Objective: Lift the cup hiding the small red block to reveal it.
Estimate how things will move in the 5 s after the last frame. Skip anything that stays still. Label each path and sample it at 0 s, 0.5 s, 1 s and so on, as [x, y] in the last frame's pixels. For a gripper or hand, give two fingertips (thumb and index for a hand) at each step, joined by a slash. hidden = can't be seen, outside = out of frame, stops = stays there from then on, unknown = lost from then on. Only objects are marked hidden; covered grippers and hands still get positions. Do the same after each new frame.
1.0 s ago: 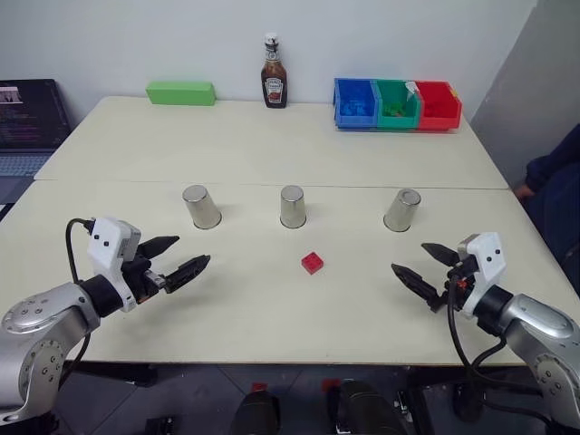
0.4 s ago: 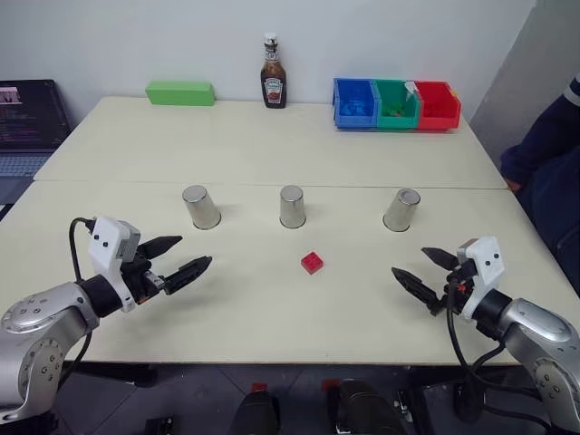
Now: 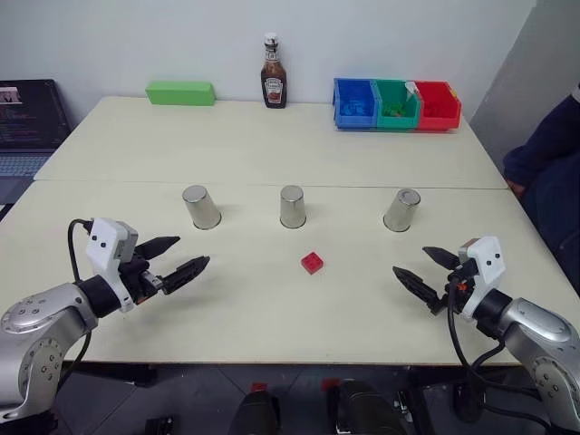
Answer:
steel cup: [293, 207] [293, 207] [312, 240] [309, 239] [289, 208] [257, 185] [220, 199] [198, 208] [208, 205] stops
steel cup: [201, 207] [201, 207] [201, 207] [201, 207] [217, 209] [256, 216] [283, 211] [298, 208] [306, 208] stops
left gripper: [180, 237]/[209, 257] [180, 236]/[209, 256] [177, 235]/[207, 255] [178, 231]/[207, 252] [179, 230]/[208, 250] [178, 230]/[208, 250] [176, 228]/[206, 250] [156, 230]/[188, 249] [134, 241]/[173, 251] [156, 208]/[194, 217] [176, 202]/[210, 209]
right gripper: [422, 247]/[392, 266] [423, 248]/[393, 266] [423, 248]/[393, 266] [423, 247]/[392, 266] [422, 246]/[391, 264] [419, 244]/[388, 262] [419, 244]/[388, 262] [419, 243]/[390, 262] [363, 224]/[338, 248] [356, 213]/[335, 247] [363, 208]/[341, 244]
hand on the left: [512, 188]/[518, 197] [408, 145]/[391, 149] [330, 237]/[295, 245] [323, 243]/[293, 247] [303, 213]/[275, 211] [271, 188]/[246, 182] [282, 182]/[258, 176] [399, 154]/[388, 152] outside outside outside
hand on the right: outside [546, 188]/[539, 180] [410, 173]/[402, 188] [390, 164]/[383, 176] [337, 161]/[327, 172] [249, 207]/[245, 223] [275, 164]/[272, 196] [484, 111]/[485, 130] outside outside outside

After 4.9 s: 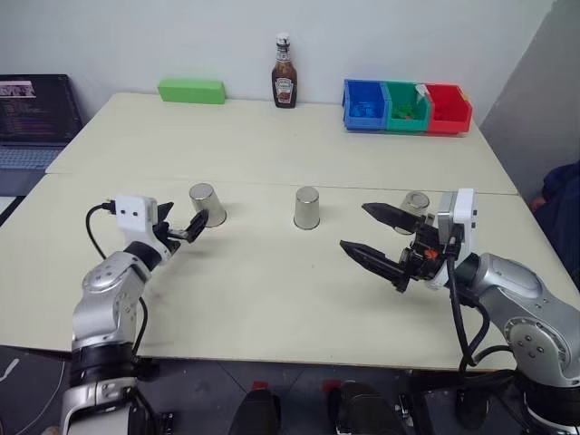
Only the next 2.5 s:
steel cup: [208, 205] [206, 205] [203, 205] [170, 174] [140, 217] [154, 222]
left gripper: [173, 203]/[207, 210] [189, 198]/[221, 204] [186, 199]/[218, 199] [154, 169]/[190, 168] [122, 212]/[158, 208] [138, 217]/[173, 211]
right gripper: [362, 206]/[340, 241] [369, 219]/[348, 254] [367, 219]/[345, 253] [365, 220]/[343, 253] [358, 223]/[337, 256] [361, 225]/[339, 256]

